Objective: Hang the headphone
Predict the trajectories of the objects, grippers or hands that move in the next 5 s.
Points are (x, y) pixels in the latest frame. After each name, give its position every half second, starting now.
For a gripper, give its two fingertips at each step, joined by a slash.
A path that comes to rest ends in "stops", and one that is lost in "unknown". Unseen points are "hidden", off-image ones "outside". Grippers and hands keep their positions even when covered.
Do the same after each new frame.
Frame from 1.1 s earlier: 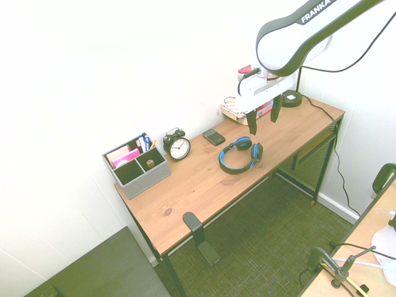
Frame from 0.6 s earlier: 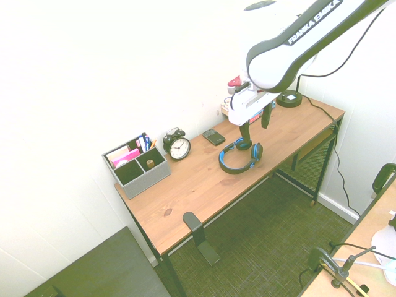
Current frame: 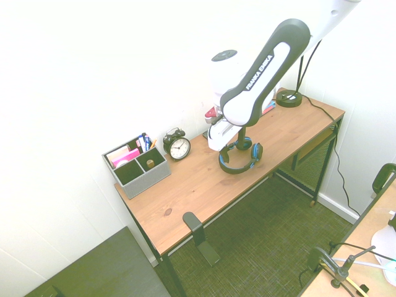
black and blue headphones: (241, 155) (241, 155) (239, 155) (232, 153) (235, 150) (234, 179) (236, 230) (230, 243) (226, 251) (221, 259) (215, 268)
robot gripper: (226, 162)/(239, 148) (218, 168)/(229, 155) (216, 169)/(223, 162) (217, 168)/(221, 165) (219, 163)/(223, 160) (215, 198)/(220, 194) (214, 244)/(218, 240) (208, 256)/(212, 252) (204, 264)/(209, 258) (200, 266)/(211, 254) (197, 246)/(212, 227)

